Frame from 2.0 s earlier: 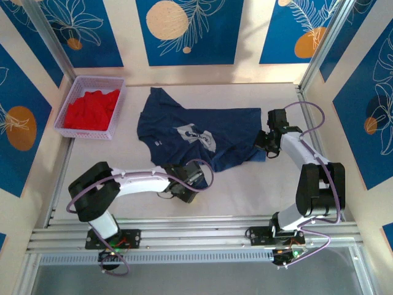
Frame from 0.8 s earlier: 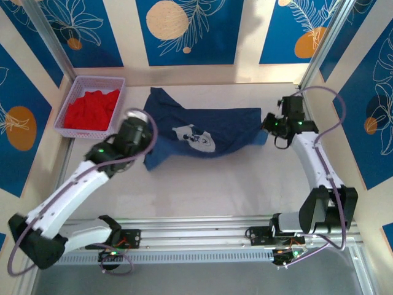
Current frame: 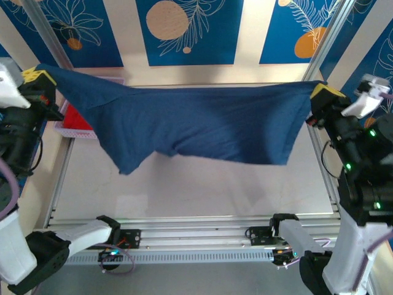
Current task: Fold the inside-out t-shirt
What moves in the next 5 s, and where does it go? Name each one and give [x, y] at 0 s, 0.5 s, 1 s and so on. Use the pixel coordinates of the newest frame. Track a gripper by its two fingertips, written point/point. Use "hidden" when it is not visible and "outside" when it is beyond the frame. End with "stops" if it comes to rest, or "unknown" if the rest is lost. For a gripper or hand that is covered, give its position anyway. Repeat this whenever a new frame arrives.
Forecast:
navy blue t-shirt: [187, 119] [187, 132] [186, 110] [179, 103] [188, 140] [187, 148] stops
robot's left gripper: [45, 67]/[45, 67] [83, 37]/[83, 37] [73, 33]/[73, 33] [16, 53]/[16, 53] [103, 34]/[103, 34] [144, 83]/[159, 84] [140, 117]/[155, 113] [147, 160]/[162, 156] [153, 164]/[168, 162] [154, 166]/[170, 165] [157, 165]/[173, 163]
robot's right gripper: [320, 85]/[321, 85] [309, 78]/[310, 78] [299, 70]/[299, 70] [321, 85]/[321, 85] [291, 73]/[292, 73] [249, 92]/[258, 95] [234, 133]/[243, 135] [249, 156]/[256, 160] [253, 149]/[262, 153] [261, 163]/[270, 169] [266, 175]/[273, 180]

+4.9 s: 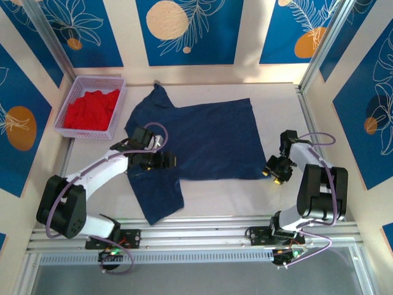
navy blue t-shirt: [186, 148] [186, 148] [186, 148] [186, 148] [186, 148] [186, 148] [187, 145] [189, 136] [189, 131] stops
robot's left gripper: [157, 165]/[173, 163] [156, 166]/[172, 165] [145, 196]/[159, 195] [140, 215]/[151, 214] [145, 215]/[151, 214] [148, 214]/[148, 214] [145, 188]/[145, 188] [141, 156]/[141, 156] [139, 132]/[139, 132] [135, 130]/[135, 130] [135, 128]/[135, 128]
robot's right gripper: [267, 174]/[275, 180] [268, 176]/[270, 177] [270, 171]/[271, 171] [269, 168]/[269, 168] [269, 168]/[269, 169] [269, 168]/[269, 169] [269, 165]/[269, 165] [267, 152]/[267, 153] [264, 141]/[265, 142] [264, 134]/[264, 134] [259, 129]/[260, 130]

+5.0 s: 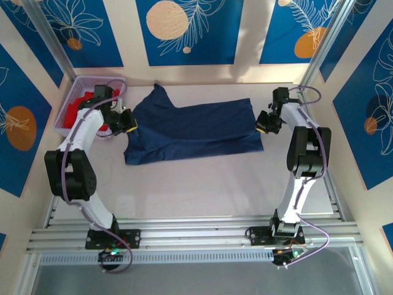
navy blue t-shirt: [188, 128] [188, 128] [188, 128] [188, 128] [188, 128] [188, 128] [188, 128] [188, 128] [190, 129] [206, 139] [207, 140]
robot's left gripper: [135, 127]/[135, 127] [135, 127]/[142, 123] [141, 144]/[152, 137] [150, 142]/[154, 140] [159, 118]/[161, 117] [151, 123]/[163, 119] [132, 130]/[143, 125] [140, 146]/[151, 140] [142, 150]/[153, 144] [157, 160]/[169, 157] [151, 158]/[163, 154]
robot's right gripper: [259, 129]/[260, 129] [254, 122]/[260, 125] [236, 130]/[242, 132] [236, 134]/[242, 136] [237, 135]/[243, 138] [235, 137]/[241, 139] [181, 125]/[189, 125] [204, 135]/[212, 137] [235, 143]/[243, 147] [254, 155]/[261, 160] [190, 135]/[198, 135]

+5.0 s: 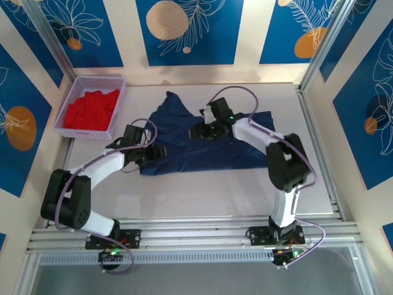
navy blue t-shirt: [207, 140] [207, 140] [207, 140] [207, 140] [207, 140] [207, 140] [206, 142] [205, 146] [204, 150] stops
robot's left gripper: [151, 157]/[163, 153] [146, 168]/[157, 163] [146, 168]/[158, 163] [145, 168]/[157, 164] [145, 168]/[157, 164] [145, 168]/[157, 164] [140, 163]/[153, 159] [154, 160]/[167, 157] [149, 174]/[162, 170] [157, 148]/[169, 145] [158, 145]/[170, 141]
robot's right gripper: [192, 135]/[200, 135] [178, 130]/[186, 131] [177, 130]/[183, 131] [179, 131]/[181, 131] [186, 128]/[186, 128] [189, 125]/[193, 126] [208, 128]/[214, 130] [250, 150]/[256, 153] [251, 164]/[257, 168] [221, 145]/[228, 148] [186, 141]/[192, 143]

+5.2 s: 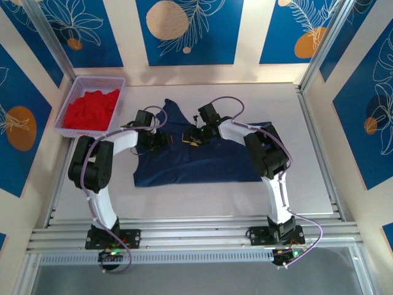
robot's left gripper: [158, 145]/[169, 142] [158, 145]/[169, 142] [158, 145]/[169, 142] [158, 145]/[169, 141] [155, 144]/[167, 140] [155, 115]/[166, 111] [161, 101]/[170, 98] [163, 100]/[170, 96] [167, 99]/[169, 98] [168, 97]/[168, 97] [168, 90]/[168, 90]
robot's right gripper: [184, 140]/[189, 142] [185, 138]/[189, 139] [185, 140]/[186, 140] [189, 136]/[190, 136] [196, 135]/[202, 135] [217, 138]/[227, 139] [222, 134]/[232, 136] [221, 135]/[231, 136] [223, 134]/[232, 136] [237, 125]/[246, 128] [263, 122]/[270, 127]

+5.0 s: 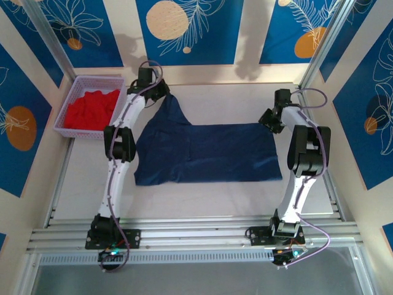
navy blue t-shirt: [203, 150] [203, 150] [203, 150] [203, 150] [204, 153] [206, 155] [206, 158] stops
robot's left gripper: [168, 90]/[168, 90] [168, 88]/[168, 88] [169, 90]/[169, 90] [167, 88]/[167, 88] [154, 100]/[154, 100] [148, 125]/[148, 125] [148, 136]/[148, 136] [146, 143]/[146, 143] [146, 148]/[146, 148] stops
robot's right gripper: [263, 122]/[270, 127] [266, 119]/[274, 124] [267, 121]/[271, 123] [269, 122]/[270, 122] [273, 121]/[274, 121] [275, 122]/[276, 123] [276, 132]/[277, 132] [276, 139]/[277, 139] [274, 148]/[277, 149] [249, 138]/[260, 139] [167, 169]/[182, 155]

